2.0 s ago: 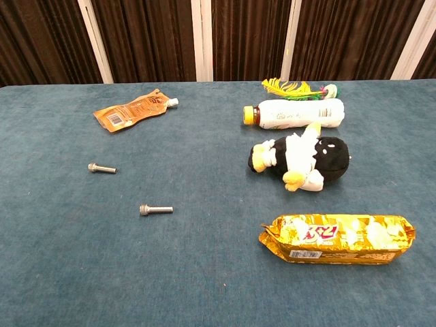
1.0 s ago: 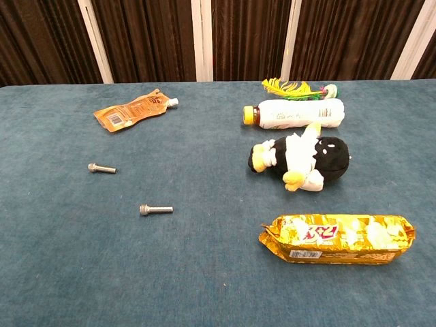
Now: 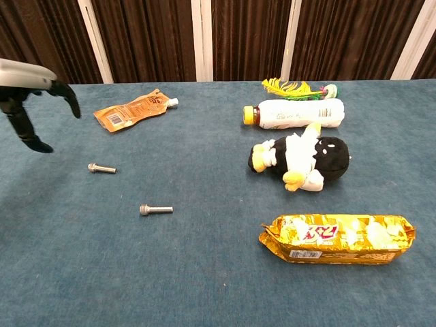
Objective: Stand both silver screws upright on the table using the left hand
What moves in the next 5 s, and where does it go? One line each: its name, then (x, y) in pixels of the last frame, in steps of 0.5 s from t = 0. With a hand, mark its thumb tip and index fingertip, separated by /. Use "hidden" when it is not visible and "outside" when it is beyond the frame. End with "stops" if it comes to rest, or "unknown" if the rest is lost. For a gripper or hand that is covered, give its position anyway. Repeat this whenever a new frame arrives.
left robot hand: (52, 151)/(78, 117) (108, 178)/(128, 155) (140, 181)/(157, 158) (146, 189)/(156, 167) (153, 201)/(161, 182) (161, 205)/(167, 190) (170, 214)/(175, 199) (171, 214)/(175, 199) (168, 217)/(172, 202) (170, 217)/(172, 205) (169, 214)/(170, 207)

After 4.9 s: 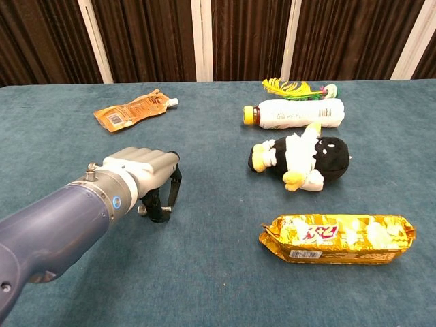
silver screw: (154, 210) (154, 206) (151, 202) (157, 192) (166, 190) (170, 190) (167, 192) (162, 196) (159, 200) stops
left robot hand: (169, 215)/(170, 207) (169, 211)/(170, 204) (164, 204)/(166, 196) (162, 191)/(163, 183) (170, 187)/(170, 180) (172, 186)/(173, 179) (168, 188)/(169, 180) (162, 189)/(164, 181) (156, 194)/(162, 184) (152, 189)/(167, 171) (120, 166)/(143, 138)

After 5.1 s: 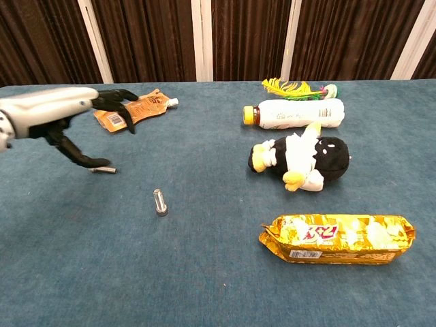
silver screw: (102, 168) (102, 168) (102, 168) (102, 168) (102, 168) (102, 168) (99, 170) (102, 170) (103, 161) stops
left robot hand: (110, 162)/(134, 133) (54, 148)/(69, 129) (84, 162)/(98, 144) (98, 174)/(109, 158) (105, 177)/(114, 163) (110, 178)/(116, 168) (110, 178)/(113, 171) (112, 176)/(114, 171) (110, 161)/(113, 156) (106, 155)/(109, 149) (105, 153)/(108, 147)

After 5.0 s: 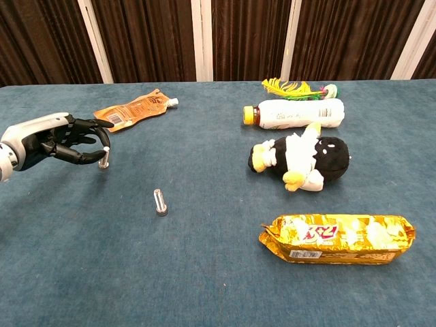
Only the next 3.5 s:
silver screw: (104, 158) (100, 163) (97, 171) (91, 174) (86, 174) stops
left robot hand: (105, 153)/(108, 147) (99, 158)/(102, 153) (96, 164)/(99, 159) (89, 168)/(93, 162) (87, 172)/(96, 161) (74, 162)/(93, 126) outside outside

